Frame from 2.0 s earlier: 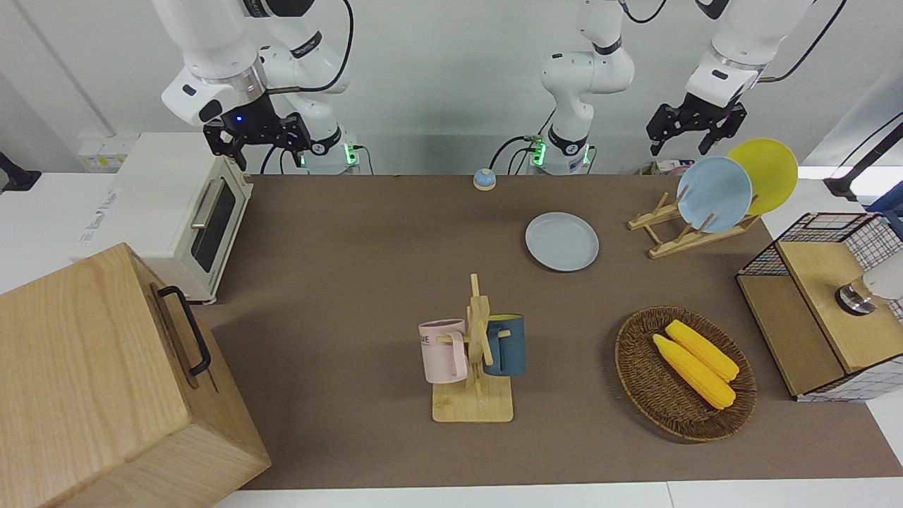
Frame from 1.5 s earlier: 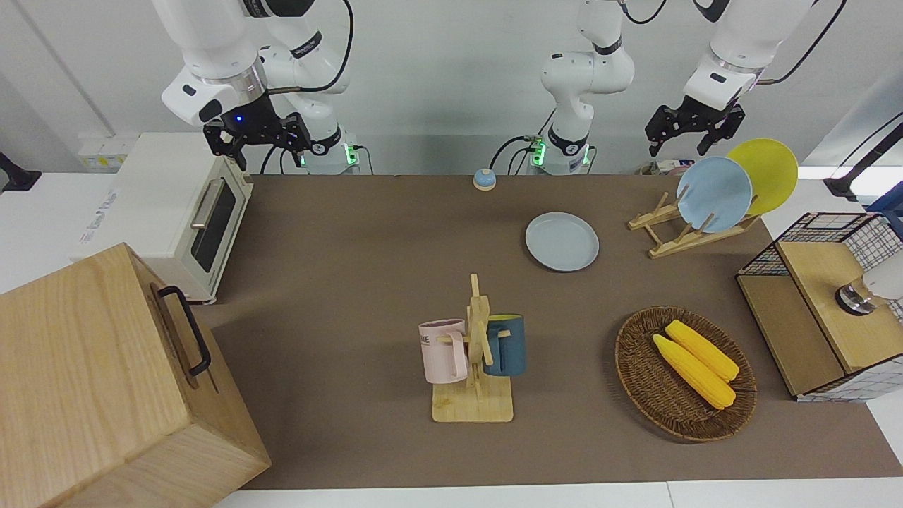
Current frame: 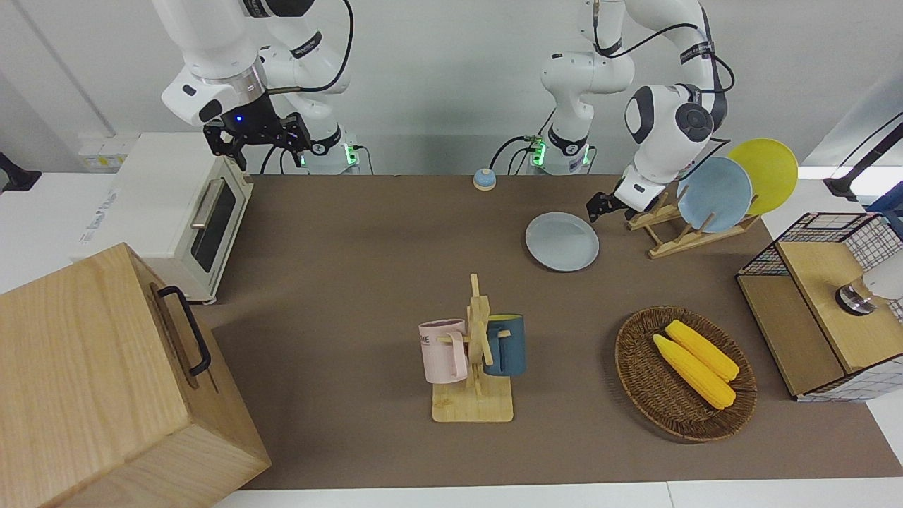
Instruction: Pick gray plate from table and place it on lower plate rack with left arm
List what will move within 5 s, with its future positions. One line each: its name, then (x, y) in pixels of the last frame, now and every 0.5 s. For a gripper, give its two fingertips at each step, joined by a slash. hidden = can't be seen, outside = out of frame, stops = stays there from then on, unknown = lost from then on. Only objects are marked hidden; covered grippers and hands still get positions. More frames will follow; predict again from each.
gray plate: (562, 241) (562, 241) (562, 241) (562, 245) (564, 247) (572, 244) (612, 228) (658, 207) (674, 202) (674, 206) (674, 210)
robot's left gripper: (587, 225)/(619, 223) (582, 238)/(611, 232) (584, 242)/(601, 238) (590, 241)/(594, 240) (594, 240)/(596, 240) (611, 227)/(612, 227) (645, 211)/(647, 210) (693, 180)/(694, 179) (714, 172)/(715, 171) (706, 174)/(708, 173) (700, 179)/(701, 178)

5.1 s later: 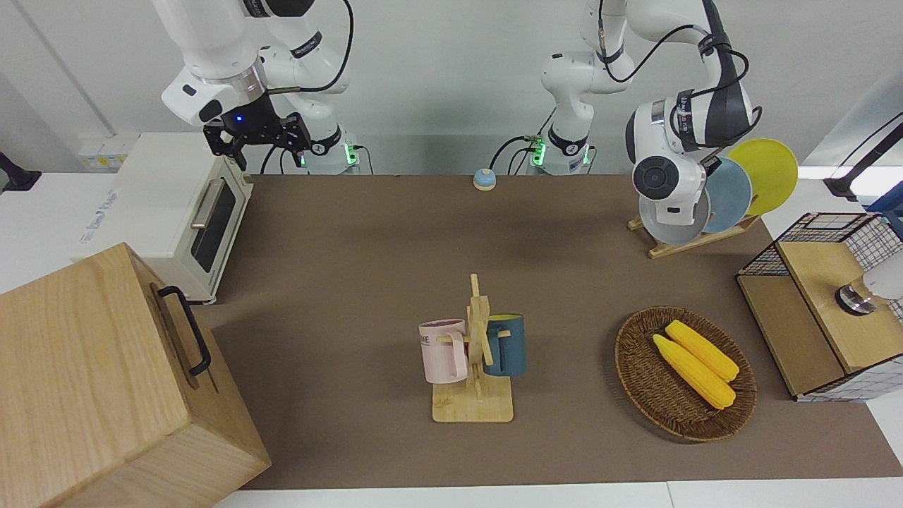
robot's left gripper: (699, 180)/(700, 180) (698, 183)/(699, 182) (696, 185)/(697, 185) (704, 181)/(705, 180) (703, 181)/(704, 180) (691, 189)/(692, 188) (667, 200)/(691, 180) (640, 207)/(673, 180) (630, 186)/(663, 161) (644, 158)/(685, 151) (643, 155)/(686, 155)

